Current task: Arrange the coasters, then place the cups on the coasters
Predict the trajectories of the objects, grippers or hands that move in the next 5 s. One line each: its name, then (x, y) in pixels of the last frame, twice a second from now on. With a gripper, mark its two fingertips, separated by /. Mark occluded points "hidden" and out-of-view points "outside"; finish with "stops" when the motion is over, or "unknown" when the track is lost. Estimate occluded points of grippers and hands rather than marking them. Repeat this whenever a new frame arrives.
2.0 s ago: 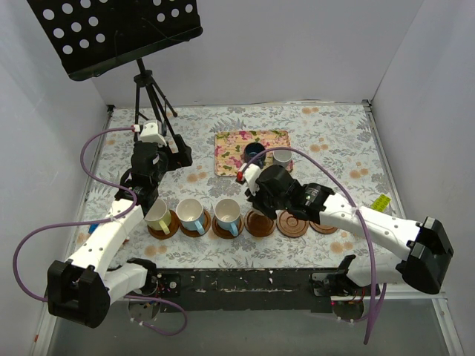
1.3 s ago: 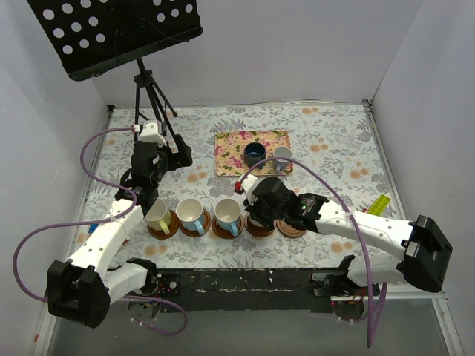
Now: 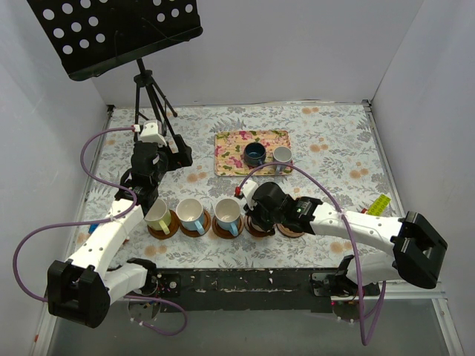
robot's right gripper: (253, 220)/(254, 220) (252, 219)/(253, 219) (252, 218)/(252, 218) (251, 217)/(251, 217) (250, 218)/(251, 217) (250, 218)/(251, 217) (248, 221)/(255, 214) (248, 212)/(257, 202) (243, 168)/(253, 160) (243, 153)/(251, 146) (245, 153)/(252, 147)

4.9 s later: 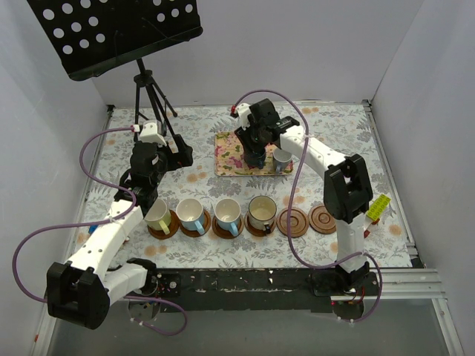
dark blue mug: (255, 154) (255, 154) (255, 154) (255, 154) (260, 153) (265, 151) (279, 168) (297, 196) (303, 210) (299, 215) (296, 218)
robot's right gripper: (245, 152)/(252, 146) (245, 158)/(251, 154) (244, 160)/(246, 158) (244, 160)/(245, 159) (243, 156)/(244, 155) (248, 154)/(249, 153) (267, 172)/(268, 171) (283, 198)/(285, 197) (291, 211)/(292, 210) (284, 216)/(286, 215) (283, 218)/(284, 217)

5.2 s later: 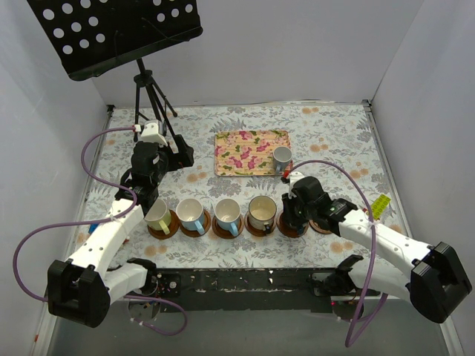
robot's right gripper: (283, 218)/(284, 217) (282, 219)/(284, 218) (281, 219)/(283, 218) (281, 220)/(282, 219) (281, 220)/(283, 219) (280, 219)/(284, 218) (280, 219)/(286, 216) (281, 217)/(287, 215) (282, 208)/(289, 205) (281, 178)/(288, 175) (284, 153)/(292, 150)

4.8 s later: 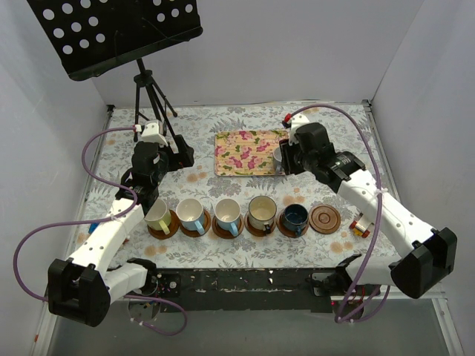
small grey mug: (282, 158) (282, 158) (282, 158) (282, 158) (280, 158) (281, 160) (282, 159) (291, 155) (308, 160) (321, 175) (333, 193)
robot's right gripper: (282, 163)/(290, 160) (276, 149)/(284, 147) (272, 151)/(279, 150) (271, 150)/(277, 150) (270, 152)/(271, 152) (272, 154)/(272, 154) (273, 153)/(273, 153) (282, 151)/(282, 151) (297, 154)/(297, 154) (317, 172)/(317, 172) (325, 185)/(325, 185)

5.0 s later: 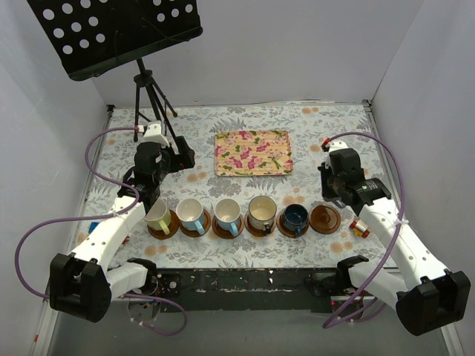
small grey mug: (333, 194) (332, 204) (330, 210) (330, 214) stops
robot's right gripper: (325, 187)/(325, 187) (324, 196)/(324, 196) (322, 201)/(322, 201) (324, 206)/(324, 206) stops

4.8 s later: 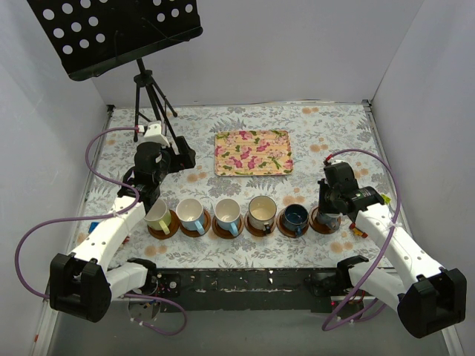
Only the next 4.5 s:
robot's left gripper: (169, 155)/(194, 151) (169, 155)/(194, 151) (169, 155)/(194, 151) (169, 155)/(194, 151) (169, 155)/(194, 151) (169, 155)/(194, 151) (168, 155)/(192, 149) (154, 154)/(179, 145) (136, 148)/(163, 137) (130, 148)/(157, 137)
robot's right gripper: (321, 206)/(321, 206) (320, 207)/(320, 207) (320, 207)/(320, 207) (320, 206)/(320, 206) (318, 207)/(323, 207) (316, 206)/(326, 206) (317, 194)/(327, 194) (308, 181)/(319, 181) (323, 155)/(335, 155) (326, 154)/(338, 153)

